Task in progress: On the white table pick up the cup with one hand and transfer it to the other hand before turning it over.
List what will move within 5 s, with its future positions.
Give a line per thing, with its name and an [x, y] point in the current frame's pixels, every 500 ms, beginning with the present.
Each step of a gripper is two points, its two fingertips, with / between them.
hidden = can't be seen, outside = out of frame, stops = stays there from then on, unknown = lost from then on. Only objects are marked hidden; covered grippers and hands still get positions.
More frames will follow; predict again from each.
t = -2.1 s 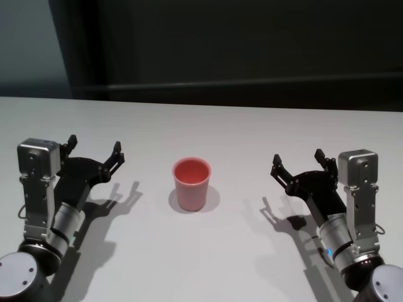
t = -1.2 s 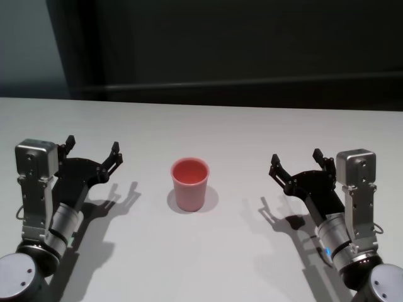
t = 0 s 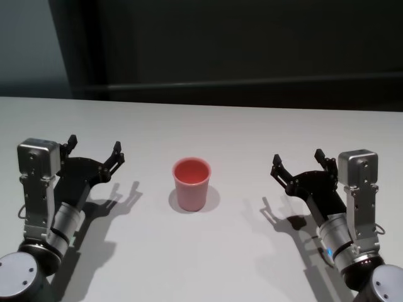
robot's left gripper: [74, 138]/[115, 144] [74, 138]/[115, 144] [74, 138]/[115, 144] [74, 138]/[115, 144] [74, 138]/[115, 144] [74, 138]/[115, 144] [74, 138]/[115, 144] [74, 138]/[115, 144] [75, 133]/[116, 143] [84, 124]/[123, 144] [101, 118]/[132, 150]

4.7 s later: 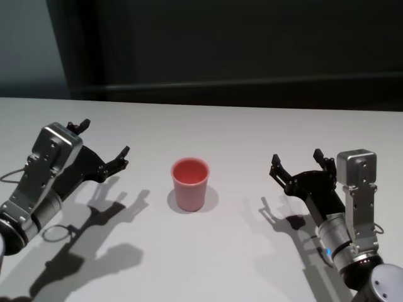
robot's left gripper: [91, 121]/[127, 146] [109, 116]/[135, 153] [125, 112]/[140, 156] [138, 114]/[141, 160] [145, 120]/[137, 165] [151, 126]/[136, 168] [154, 135]/[133, 174] [154, 144]/[128, 179] [160, 147]/[131, 180] [174, 148]/[143, 179] [188, 153]/[155, 181]

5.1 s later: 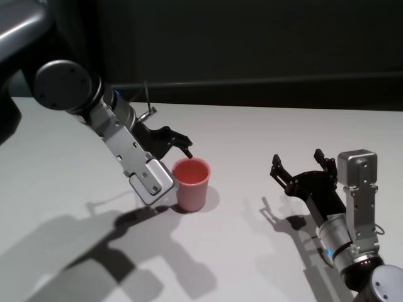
robot's left gripper: [189, 154]/[156, 182] [195, 159]/[162, 186] [195, 167]/[163, 193] [195, 177]/[163, 202] [195, 177]/[163, 203] [194, 175]/[162, 201] [195, 174]/[164, 201] [196, 174]/[166, 201] [195, 175]/[167, 200] [191, 180]/[171, 196] [184, 184]/[176, 191]

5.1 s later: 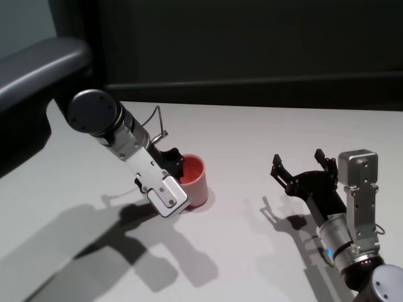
pink plastic cup: [188, 180] [189, 178] [192, 178] [198, 167] [204, 143] [215, 125] [221, 104] [229, 92] [248, 94] stops
robot's left gripper: [183, 184]/[177, 190] [181, 186]/[179, 188] [184, 186]/[182, 188] [191, 178]/[190, 181] [199, 159]/[198, 162] [210, 141]/[210, 144] [220, 121]/[220, 124] [229, 108]/[230, 111] [245, 108]/[246, 111] [250, 108]/[251, 111] [249, 106]/[250, 109]

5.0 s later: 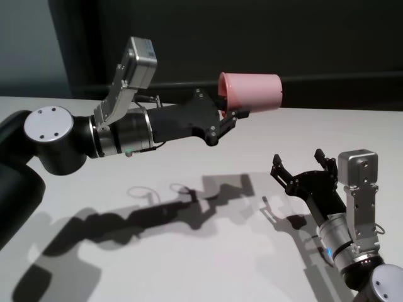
robot's right gripper: [277, 155]/[316, 151] [277, 155]/[316, 151] [277, 155]/[316, 151] [277, 155]/[316, 151] [283, 154]/[322, 151] [300, 149]/[335, 153] [312, 140]/[337, 154] [322, 130]/[334, 153] [327, 123]/[326, 150] [325, 116]/[315, 144] [320, 106]/[305, 135]

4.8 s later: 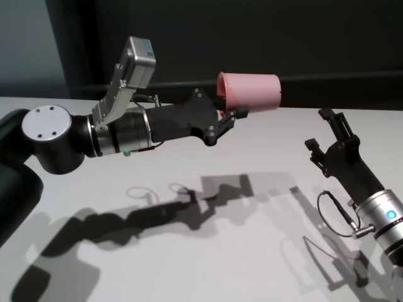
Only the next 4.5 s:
robot's right gripper: [323, 110]/[309, 139] [314, 99]/[297, 129] [301, 88]/[281, 120] [290, 81]/[270, 113] [282, 76]/[262, 108] [276, 73]/[258, 105] [271, 74]/[256, 106] stops

